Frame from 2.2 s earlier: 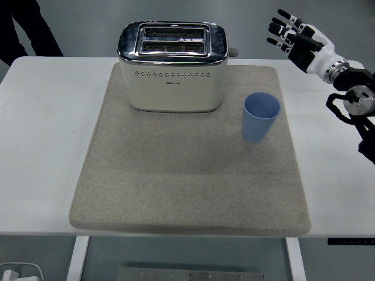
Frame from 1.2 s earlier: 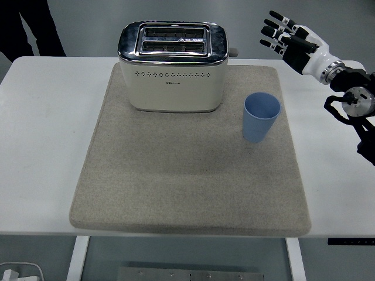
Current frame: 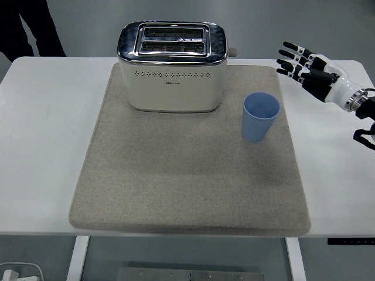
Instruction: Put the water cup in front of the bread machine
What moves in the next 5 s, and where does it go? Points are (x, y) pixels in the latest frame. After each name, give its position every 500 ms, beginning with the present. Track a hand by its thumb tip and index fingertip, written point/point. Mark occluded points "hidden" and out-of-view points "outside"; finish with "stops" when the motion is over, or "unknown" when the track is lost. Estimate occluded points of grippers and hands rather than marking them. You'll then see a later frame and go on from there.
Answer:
blue plastic cup: (260, 117) (260, 117) (260, 117) (260, 117) (260, 117) (260, 117) (260, 117) (260, 117) (260, 117) (256, 118) (251, 119)
black and white robot hand: (281, 65)/(284, 43) (291, 87)/(293, 61) (299, 101)/(300, 73) (304, 113)/(307, 85) (300, 123)/(302, 93) (287, 124)/(292, 93) (275, 122)/(281, 92) (265, 121)/(273, 90) (259, 122)/(266, 90) (251, 122)/(257, 90) (244, 122)/(251, 90)

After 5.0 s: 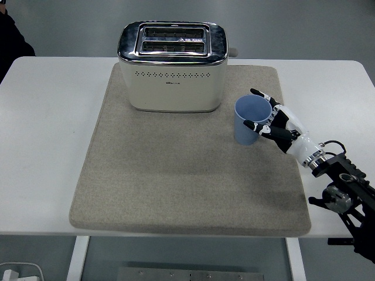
blue plastic cup: (251, 119) (250, 119) (249, 115) (241, 110) (219, 108) (195, 104) (191, 104) (195, 110) (199, 113) (202, 114) (204, 117)
black and white robot hand: (244, 122)/(251, 90) (243, 121)/(248, 91) (243, 116)/(246, 87) (235, 110)/(236, 80) (213, 109)/(212, 78) (188, 105)/(187, 75) (183, 103)/(183, 74) (186, 108)/(188, 80) (189, 112)/(193, 84) (192, 112)/(197, 85) (193, 115)/(199, 89)

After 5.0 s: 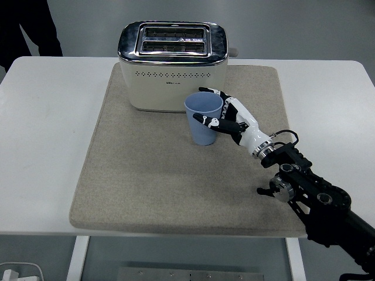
blue plastic cup: (204, 117) (205, 118) (205, 119) (207, 118) (209, 117) (212, 116) (213, 120) stops
black and white robot hand: (193, 115)/(199, 89) (195, 116)/(202, 90) (195, 119)/(202, 91) (196, 117)/(207, 86) (199, 116)/(212, 83) (203, 115)/(216, 82) (204, 115)/(217, 83) (206, 113)/(220, 81) (209, 107)/(224, 75) (222, 100)/(237, 69) (243, 95)/(258, 63)

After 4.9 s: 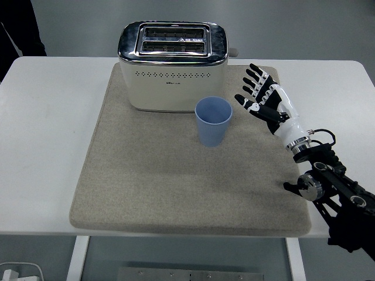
black and white robot hand: (236, 96)/(251, 64) (270, 90)/(285, 60) (296, 88)/(312, 58) (322, 83)/(339, 55) (351, 82)/(366, 56) (370, 80)/(373, 55) (360, 73)/(363, 48) (328, 62)/(329, 39) (284, 49)/(290, 31) (256, 38)/(269, 22) (247, 36)/(262, 20)
human hand: outside outside outside outside outside outside outside (22, 21)/(18, 28) (29, 15)/(26, 26) (28, 12)/(24, 17) (29, 18)/(26, 25)

